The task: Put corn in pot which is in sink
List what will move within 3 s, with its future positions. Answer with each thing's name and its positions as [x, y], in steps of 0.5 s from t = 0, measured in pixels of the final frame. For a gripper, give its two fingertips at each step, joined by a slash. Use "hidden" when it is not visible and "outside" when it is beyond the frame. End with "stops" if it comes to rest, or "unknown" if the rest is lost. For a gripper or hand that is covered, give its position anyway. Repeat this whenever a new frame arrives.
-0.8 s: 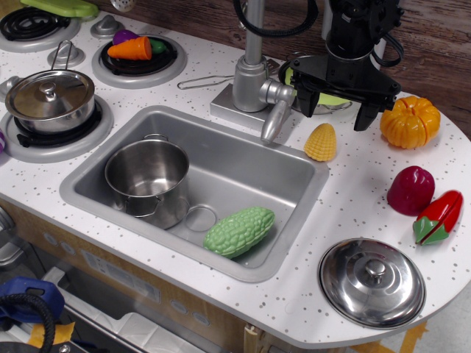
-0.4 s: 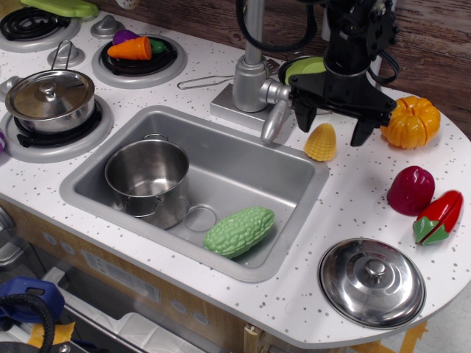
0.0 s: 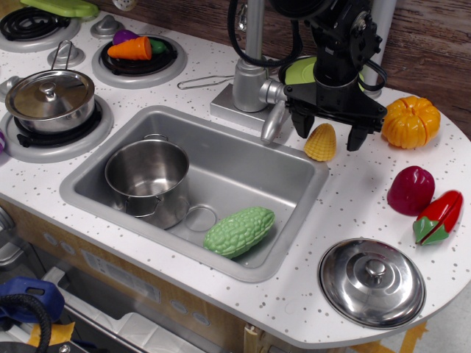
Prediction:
yellow toy corn: [321, 143] [323, 143] [314, 136] [292, 123] [236, 119] [180, 128] [137, 139]
black robot gripper: [303, 137]/[352, 151] [306, 143]/[343, 152] [295, 137]/[331, 147] [273, 123]/[309, 137] [218, 118]/[253, 132] [162, 128]/[198, 140] [118, 139]/[154, 150]

